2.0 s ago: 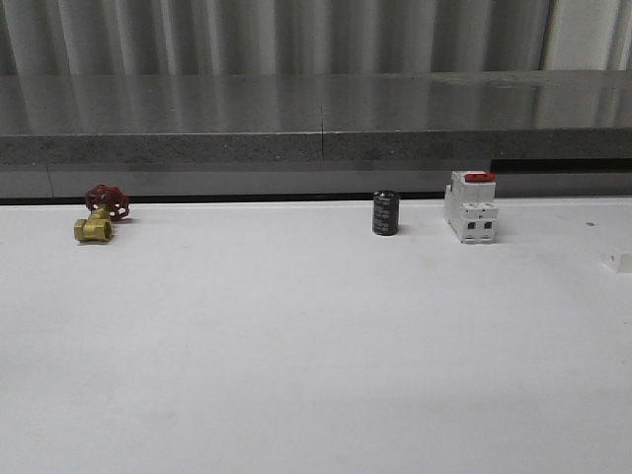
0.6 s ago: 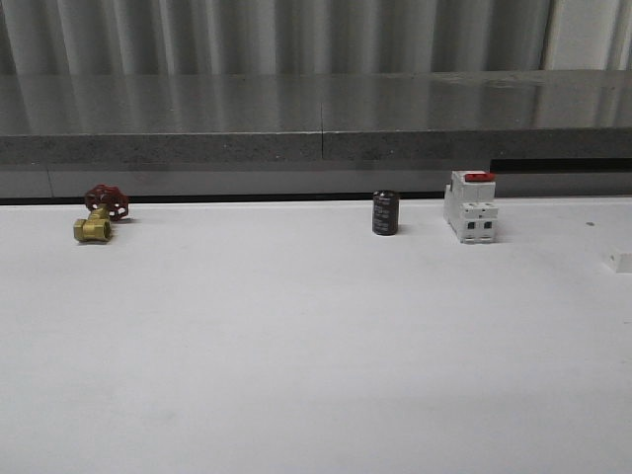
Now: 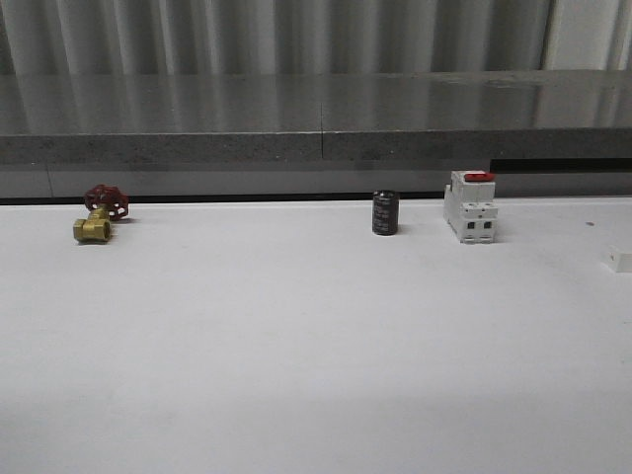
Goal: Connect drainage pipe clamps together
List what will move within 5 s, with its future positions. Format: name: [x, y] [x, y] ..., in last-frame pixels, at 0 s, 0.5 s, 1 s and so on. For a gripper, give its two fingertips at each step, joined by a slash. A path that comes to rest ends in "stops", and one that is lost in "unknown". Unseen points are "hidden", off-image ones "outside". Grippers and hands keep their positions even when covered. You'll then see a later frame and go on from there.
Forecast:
white half-ring pipe clamp: hidden hidden hidden hidden hidden hidden [194, 267] [192, 287] [192, 303] stops
robot's left gripper: outside outside outside outside outside outside [130, 237]/[147, 236] [150, 304]/[167, 303] [136, 306]/[182, 303] [135, 192]/[191, 188] outside

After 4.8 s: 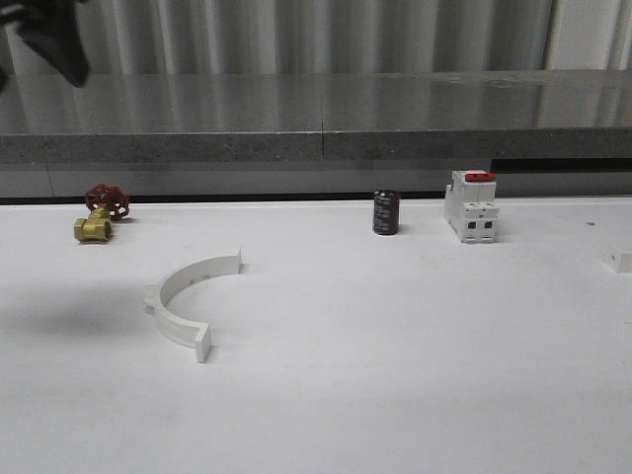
white half-ring pipe clamp: [630, 294] [630, 294] [630, 294] [630, 294] [630, 294] [630, 294] [630, 294] [630, 294] [630, 294] [521, 272] [389, 266]
robot's left gripper: outside/[60, 73] outside outside outside stops
robot's right gripper: outside outside outside outside outside outside outside outside outside [627, 270]/outside [399, 268]/[424, 268]

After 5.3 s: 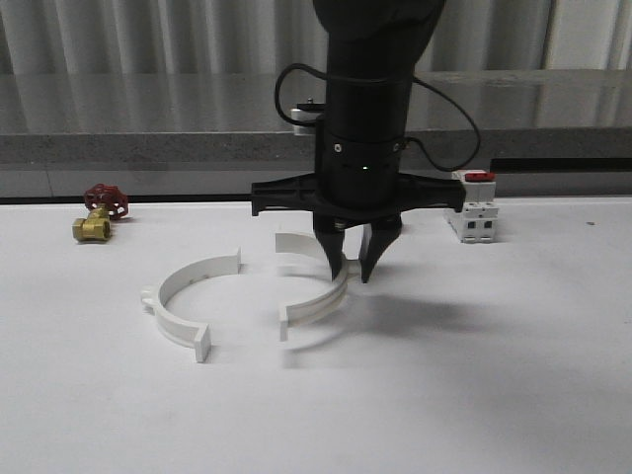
white half-ring pipe clamp: [316, 282] [291, 285] [281, 307] [263, 303] stops
robot's right gripper: [340, 276]/[363, 276] [315, 278]/[337, 279] [305, 303]/[328, 304] [287, 302]/[310, 304] [281, 301]/[307, 304] [267, 296]/[311, 301] [346, 149]/[390, 150] outside outside outside outside

